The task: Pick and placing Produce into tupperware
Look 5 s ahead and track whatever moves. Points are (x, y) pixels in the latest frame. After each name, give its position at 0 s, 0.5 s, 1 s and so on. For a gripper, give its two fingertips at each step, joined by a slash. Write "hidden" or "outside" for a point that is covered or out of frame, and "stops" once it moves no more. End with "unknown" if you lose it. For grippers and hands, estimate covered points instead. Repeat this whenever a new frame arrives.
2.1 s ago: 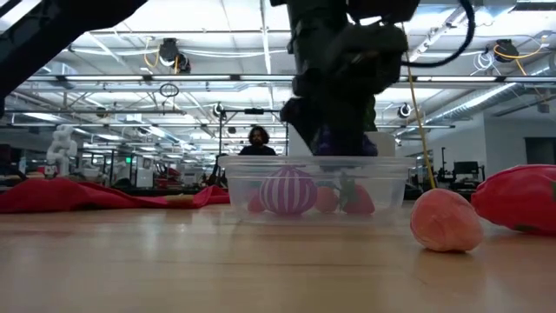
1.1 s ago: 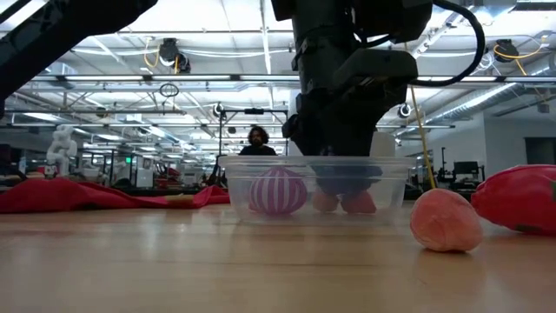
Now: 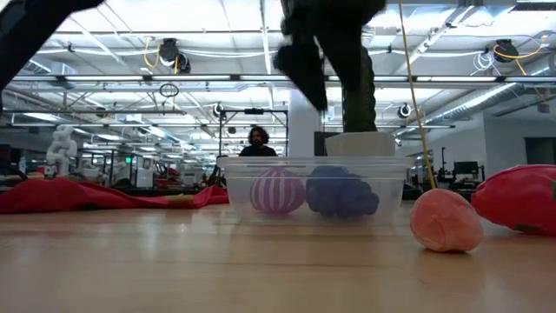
pink peach: (446, 221) (446, 221) (446, 221) (444, 221) (435, 219) (435, 219) (434, 219) (426, 217) (421, 217) (419, 217) (430, 189)
robot's left gripper: (325, 111)/(353, 91) (354, 79)/(412, 14) (400, 152)/(501, 106) (394, 206)/(490, 199) (384, 215)/(475, 219) (380, 212)/(469, 222) (377, 219)/(465, 234) (389, 219)/(456, 228) (400, 221)/(450, 227) (407, 223)/(441, 226) (410, 224)/(442, 226)

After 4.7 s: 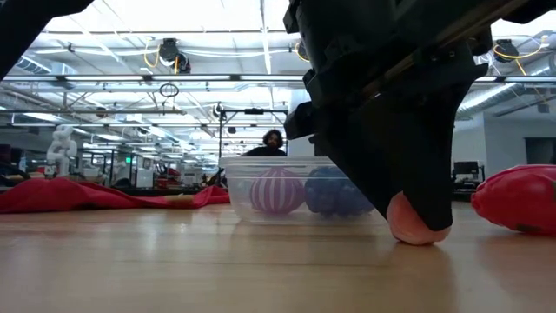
pink peach: (419, 217) (438, 171) (399, 146) (361, 121) (359, 145) (359, 159) (358, 159) (361, 170) (370, 198) stops
robot's left gripper: (409, 224)/(440, 227) (425, 180)/(461, 172) (378, 98)/(396, 91) (357, 125)/(372, 122) (349, 161)/(363, 161) (355, 164)/(370, 164) (355, 166)/(370, 165) (352, 166)/(371, 165) (348, 166)/(377, 165) (351, 99)/(380, 81) outside

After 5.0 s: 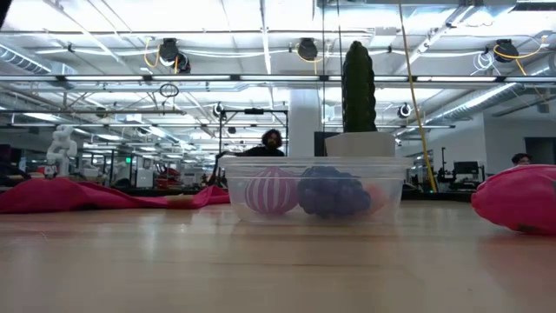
robot's left gripper: outside (128, 22)/outside (75, 38)/(58, 18) (33, 96)/(14, 107) (34, 95)/(17, 107) (34, 96)/(18, 107) (35, 96)/(18, 107) (34, 96)/(18, 107) (40, 97)/(27, 109) (27, 99)/(9, 111) outside
robot's right gripper: outside outside (476, 29)/(446, 53) (499, 99)/(472, 111) (481, 68)/(452, 88) (467, 101)/(438, 120) outside/(494, 34) outside (528, 84)/(482, 103) outside/(504, 132) outside/(524, 144)

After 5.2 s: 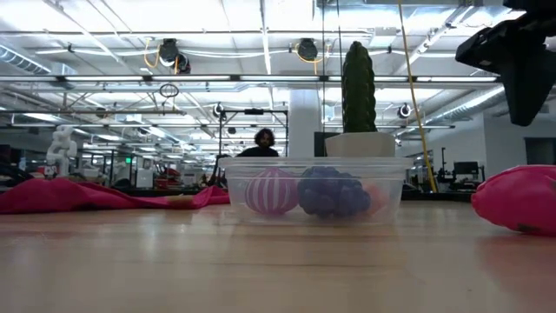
robot's right gripper: outside/(528, 144) (532, 140)/(489, 148) (533, 134)/(489, 146) (533, 124)/(484, 144) outside/(497, 157) (548, 122)/(502, 161) (528, 136)/(502, 164) outside/(522, 201) outside/(529, 219) outside/(523, 242) outside/(510, 243)

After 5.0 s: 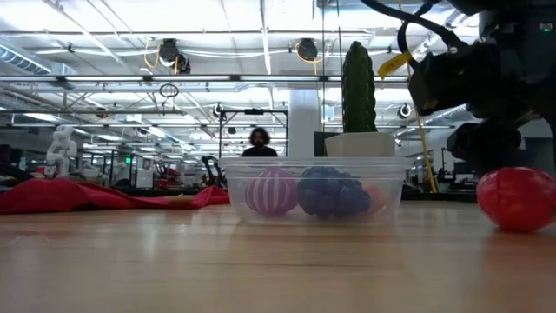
robot's right gripper: outside/(510, 243) outside/(501, 242) outside/(483, 239) outside/(475, 237) outside/(469, 236) outside/(466, 235) outside/(464, 235) outside/(463, 235) outside/(470, 242) outside/(462, 243) outside/(458, 242)

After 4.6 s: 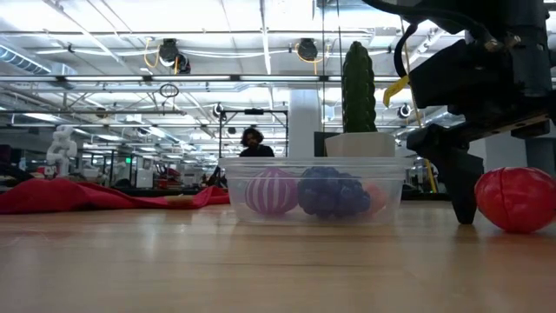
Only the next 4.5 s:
red-pink dragon fruit: (517, 200) (517, 200) (495, 192) (478, 151) (437, 88) (354, 47) (320, 107) (320, 114) (327, 128) (337, 157)
robot's right gripper: outside/(462, 243) outside/(458, 243) (530, 253)/(464, 243) (516, 193)/(460, 198) (458, 110)/(421, 136) (352, 58)/(334, 86) (329, 140)/(314, 151) (329, 147)/(310, 155) (338, 162)/(315, 167) (347, 191)/(327, 191)

